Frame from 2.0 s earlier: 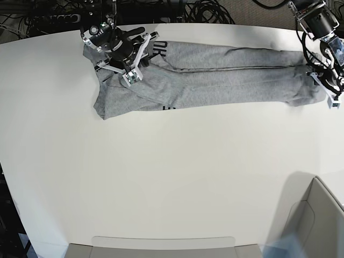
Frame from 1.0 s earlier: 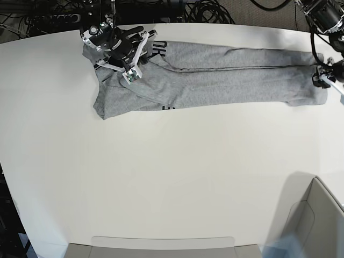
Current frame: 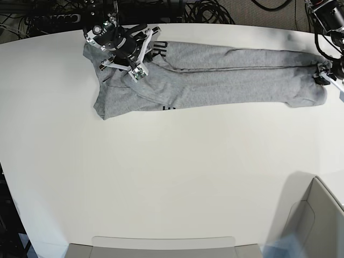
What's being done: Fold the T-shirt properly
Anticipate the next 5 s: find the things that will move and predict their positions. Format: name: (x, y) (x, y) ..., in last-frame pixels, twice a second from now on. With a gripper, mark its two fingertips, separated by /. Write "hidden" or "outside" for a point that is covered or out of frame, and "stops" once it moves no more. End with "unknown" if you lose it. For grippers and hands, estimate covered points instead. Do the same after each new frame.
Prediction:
grey T-shirt with black lettering: (200, 77) (199, 78) (198, 78) (202, 78) (211, 77) (212, 75) (206, 75) (201, 74) stops
robot's left gripper: (323, 75)/(312, 75) (314, 78)/(302, 78) (298, 71)/(296, 70) (319, 79)/(318, 79) (339, 91)/(338, 91) (312, 85)/(311, 84) (278, 76)/(276, 75) (262, 72)/(260, 71) (249, 69)/(247, 68) (251, 73)/(241, 67) (282, 74)/(277, 72)

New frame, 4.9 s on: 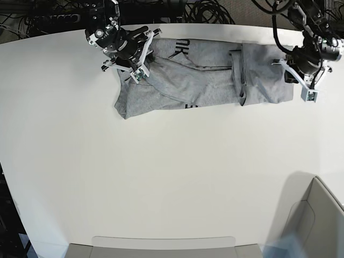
grey T-shirt with black lettering: (200, 74) (200, 74) (200, 74) (200, 74) (200, 74) (201, 74) (202, 75) (196, 80) (177, 88) (177, 90) (188, 88)
robot's left gripper: (287, 76)/(282, 74) (276, 72)/(272, 72) (276, 74)/(271, 73) (275, 73)/(271, 72) (275, 72)/(270, 70) (275, 71)/(270, 70) (274, 68)/(270, 66) (277, 63)/(272, 62) (280, 73)/(275, 71) (301, 59)/(296, 58) (298, 55)/(293, 54)
robot's right gripper: (149, 62)/(140, 66) (152, 75)/(143, 80) (167, 81)/(156, 87) (137, 91)/(128, 93) (114, 91)/(106, 91) (131, 80)/(122, 81) (142, 86)/(133, 88) (135, 96)/(133, 96) (96, 110)/(94, 110) (129, 116)/(126, 117) (186, 112)/(183, 114)

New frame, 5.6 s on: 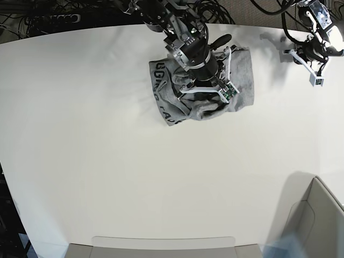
grey T-shirt with black lettering: (202, 84) (206, 83) (207, 83) (207, 83) (207, 83) (207, 83) (208, 82) (209, 82) stops
robot's left gripper: (297, 56)/(293, 55) (298, 56)/(293, 55) (297, 56)/(293, 55) (290, 57)/(285, 56) (287, 57)/(282, 56) (287, 57)/(283, 56) (287, 57)/(282, 56) (286, 58)/(282, 56) (286, 57)/(282, 56) (284, 57)/(279, 55) (283, 57)/(279, 55)
robot's right gripper: (218, 92)/(215, 94) (229, 88)/(226, 90) (249, 69)/(241, 79) (242, 73)/(230, 84) (197, 78)/(194, 80) (212, 66)/(211, 66) (245, 75)/(244, 76) (214, 80)/(213, 80) (224, 109)/(224, 109) (244, 107)/(244, 108) (239, 95)/(239, 96)

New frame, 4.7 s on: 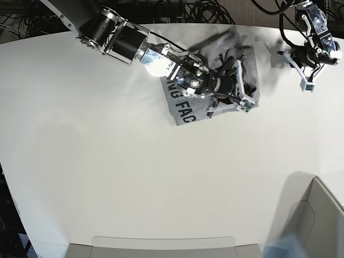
grey T-shirt with black lettering: (210, 80) (210, 80) (211, 80) (211, 80) (211, 80) (213, 80) (215, 80) (222, 88) (232, 101) (232, 101) (233, 105)
robot's left gripper: (283, 57)/(279, 55) (283, 57)/(278, 55) (278, 55)/(274, 53) (278, 55)/(274, 54) (276, 76)/(275, 75) (243, 89)/(243, 89) (237, 70)/(237, 70) (252, 95)/(252, 95) (233, 131)/(233, 131) (234, 109)/(234, 109) (220, 81)/(220, 81)
robot's right gripper: (246, 96)/(246, 97) (245, 103)/(245, 104) (248, 110)/(248, 110) (256, 102)/(256, 103) (220, 142)/(219, 143) (162, 109)/(161, 109) (156, 97)/(155, 97) (201, 70)/(200, 71) (202, 55)/(201, 56) (138, 92)/(137, 92) (137, 90)/(136, 90)

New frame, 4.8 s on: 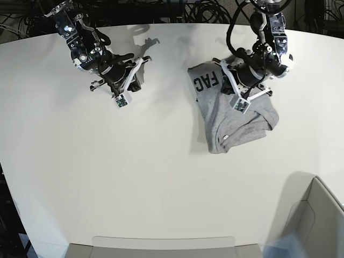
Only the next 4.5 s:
grey T-shirt with black lettering: (232, 101) (233, 112) (285, 119) (290, 120) stops
robot's left gripper: (221, 86)/(220, 86) (224, 83)/(223, 82) (275, 86)/(275, 86) (284, 100)/(284, 99) (310, 125)/(310, 125) (289, 66)/(289, 66) (292, 28)/(292, 28) outside outside outside
robot's right gripper: (136, 90)/(135, 90) (137, 88)/(137, 88) (137, 87)/(137, 88) (144, 95)/(144, 96) (144, 79)/(143, 79) (127, 40)/(127, 40) (117, 9)/(117, 9) outside outside (82, 13)/(82, 13)

